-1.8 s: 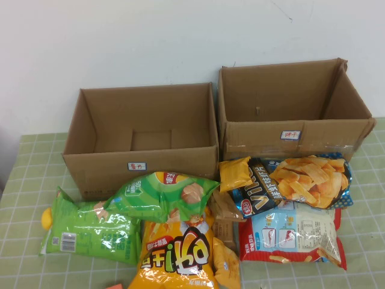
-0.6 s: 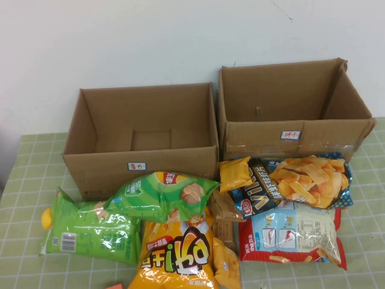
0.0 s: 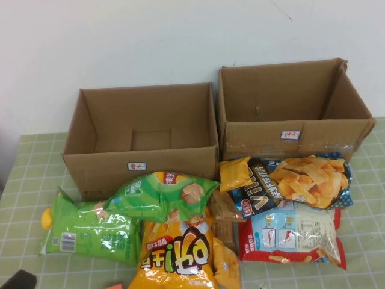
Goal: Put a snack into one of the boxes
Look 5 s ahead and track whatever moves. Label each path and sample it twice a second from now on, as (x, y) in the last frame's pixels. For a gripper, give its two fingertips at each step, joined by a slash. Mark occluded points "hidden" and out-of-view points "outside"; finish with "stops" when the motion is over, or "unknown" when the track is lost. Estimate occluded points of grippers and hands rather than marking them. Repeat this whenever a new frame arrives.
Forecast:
light green chip bag: (91, 229) (91, 229) (91, 229) (91, 229) (91, 229) (91, 229) (91, 229) (91, 229) (92, 230) (93, 225) (91, 184)
green Lay's chip bag: (162, 197) (162, 197) (162, 197) (162, 197) (162, 197) (162, 197) (162, 197) (162, 197) (163, 198) (165, 196) (173, 194)
robot's left gripper: (25, 280)/(25, 280) (23, 258)/(23, 258) outside (21, 218)/(22, 219) (33, 231)/(57, 240) (35, 228)/(60, 228) (49, 210)/(71, 214) (75, 200)/(85, 217) (83, 206)/(89, 224) (92, 223)/(94, 230) (84, 182)/(85, 186)

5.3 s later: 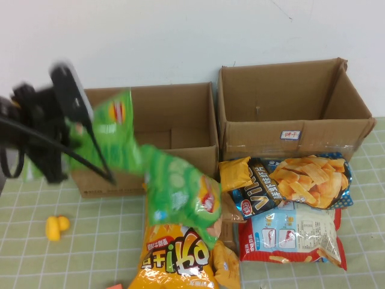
light green chip bag: (90, 137) (112, 87) (128, 81) (136, 136) stops
green Lay's chip bag: (182, 194) (167, 192) (158, 190) stops
robot's left gripper: (75, 138)/(77, 143) (87, 68)/(92, 71) (121, 79)/(124, 81) (117, 80)/(136, 93) (103, 30)/(104, 31) (77, 133)/(77, 133) (142, 231)/(142, 231) (210, 245)/(210, 245) (210, 241)/(210, 241) (209, 234)/(209, 234) (166, 257)/(166, 258)

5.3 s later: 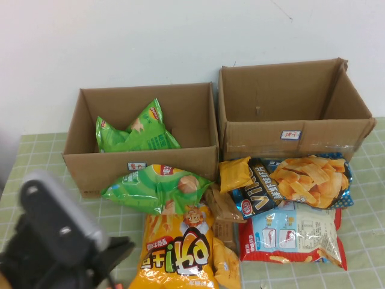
green Lay's chip bag: (158, 190) (158, 190) (158, 190) (158, 190) (156, 189) (165, 187) stops
small brown snack packet: (225, 204) (225, 204) (225, 204) (225, 204) (224, 205) (227, 205) (265, 123) (313, 53) hidden hidden hidden
small yellow snack packet: (235, 174) (235, 174) (235, 174) (235, 174) (235, 174) hidden (242, 179) (236, 191) stops
black and blue Vikar bag: (292, 184) (292, 184) (292, 184) (292, 184) (292, 184) (304, 183) (309, 186) stops
red and light blue snack bag: (291, 232) (291, 232) (291, 232) (291, 232) (291, 232) (298, 234) stops
robot's left gripper: (131, 247)/(132, 247) (83, 268)/(83, 268) (77, 255)/(77, 255) (72, 247)/(73, 247) (57, 255)/(57, 255) (55, 259)/(55, 259) (63, 256)/(63, 256) (75, 238)/(75, 238) (66, 241)/(66, 241) (28, 258)/(28, 258) outside
robot's right gripper: outside (366, 239)/(366, 239) (281, 225)/(282, 222) (235, 238)/(244, 199) (212, 237)/(221, 201) (230, 215)/(233, 207) (251, 130)/(257, 121) (305, 53)/(313, 49) (293, 77)/(320, 67) (383, 2)/(383, 2) outside

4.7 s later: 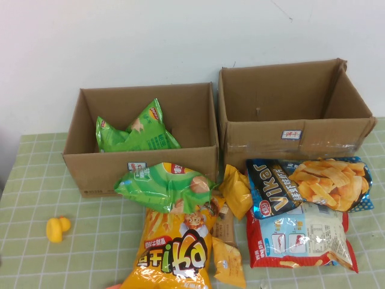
robot's left gripper: outside outside outside outside outside outside outside outside outside outside (8, 284)/(9, 284)

